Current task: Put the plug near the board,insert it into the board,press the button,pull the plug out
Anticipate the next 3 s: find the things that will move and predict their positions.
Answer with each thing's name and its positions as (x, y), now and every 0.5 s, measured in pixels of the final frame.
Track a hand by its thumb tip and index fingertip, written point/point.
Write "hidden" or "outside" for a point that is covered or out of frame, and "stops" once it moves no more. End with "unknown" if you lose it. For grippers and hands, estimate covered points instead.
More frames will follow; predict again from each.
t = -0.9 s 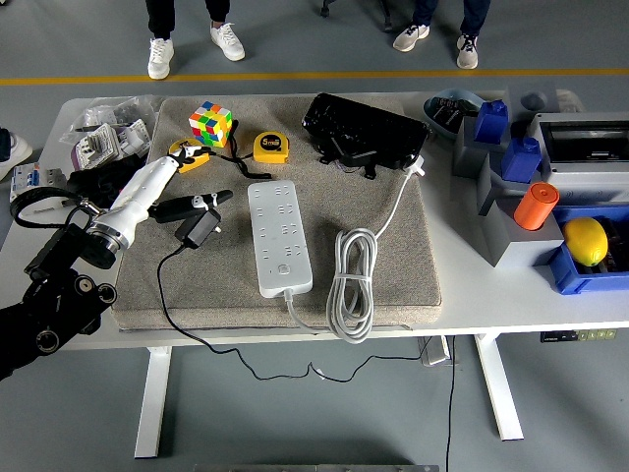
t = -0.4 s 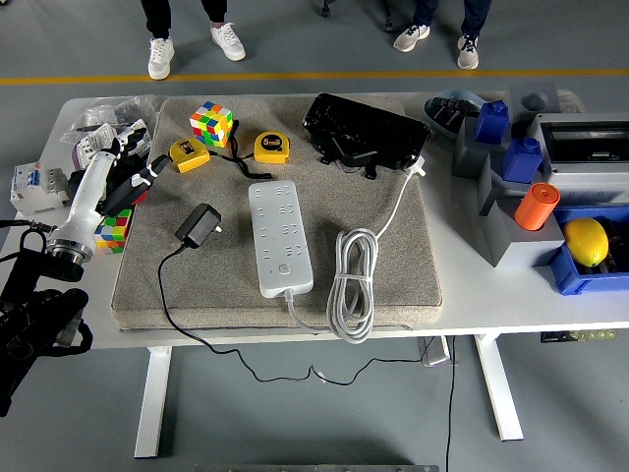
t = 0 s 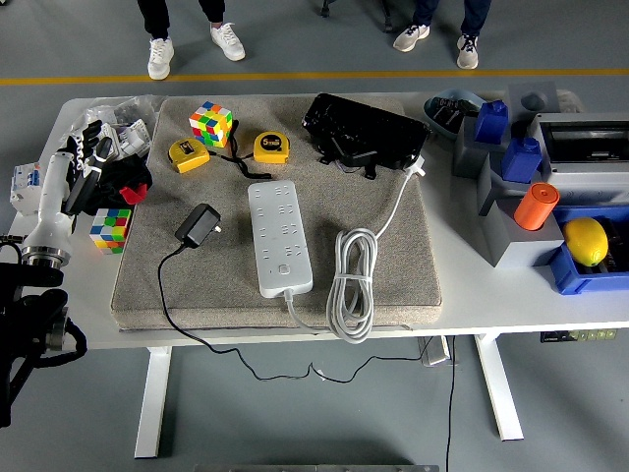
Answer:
left robot hand: (107, 140)/(99, 123) (81, 136)/(84, 131) (58, 131)/(65, 125) (48, 126)/(55, 121) (44, 122)/(52, 116) (42, 118)/(51, 113) (39, 116)/(48, 111)

